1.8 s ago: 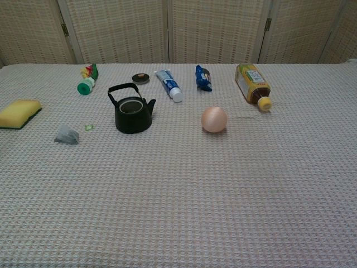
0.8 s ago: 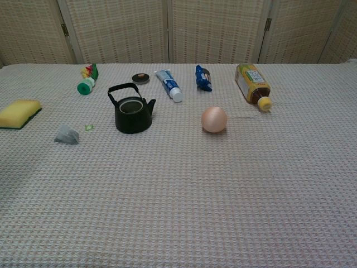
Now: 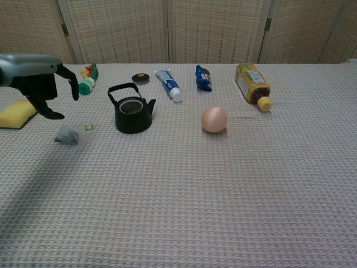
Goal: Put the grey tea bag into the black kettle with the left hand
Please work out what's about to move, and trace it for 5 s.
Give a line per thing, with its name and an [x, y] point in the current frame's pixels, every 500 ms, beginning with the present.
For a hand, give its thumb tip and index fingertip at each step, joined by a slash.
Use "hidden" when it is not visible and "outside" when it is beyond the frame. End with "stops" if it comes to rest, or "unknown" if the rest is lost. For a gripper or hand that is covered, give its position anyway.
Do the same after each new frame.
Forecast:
left robot hand: [63, 117]/[76, 99] [76, 119]/[86, 105] [85, 123]/[92, 111] [87, 126]/[94, 115] [89, 127]/[94, 119] [88, 131]/[92, 124] [88, 132]/[91, 126] [88, 132]/[89, 127] [86, 129]/[87, 125] [84, 124]/[85, 121] [80, 95]/[81, 92]

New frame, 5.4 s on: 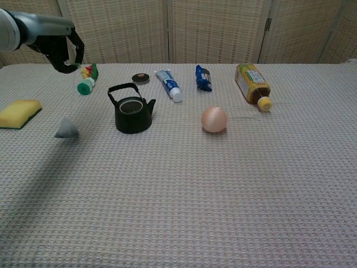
grey tea bag: [67, 129] [87, 95] [148, 89] [129, 105] [131, 106] [131, 106] [131, 106] [131, 106] [131, 106] [130, 108] [130, 110]
left robot hand: [76, 68]/[78, 64] [97, 32]/[98, 28] [117, 28]/[118, 23] [116, 45]/[118, 41] [115, 82]/[117, 79] [120, 143]/[150, 114] [90, 112]/[138, 103] [67, 89]/[129, 96] [72, 98]/[131, 107] [73, 103]/[130, 111] [75, 100]/[134, 108]

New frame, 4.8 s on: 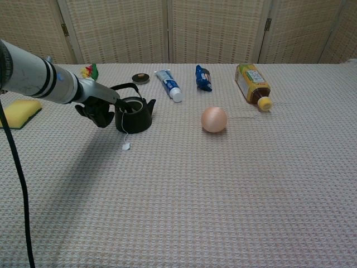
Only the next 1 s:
left robot hand: [76, 106]/[132, 112] [73, 92]/[138, 101] [16, 78]/[105, 60]

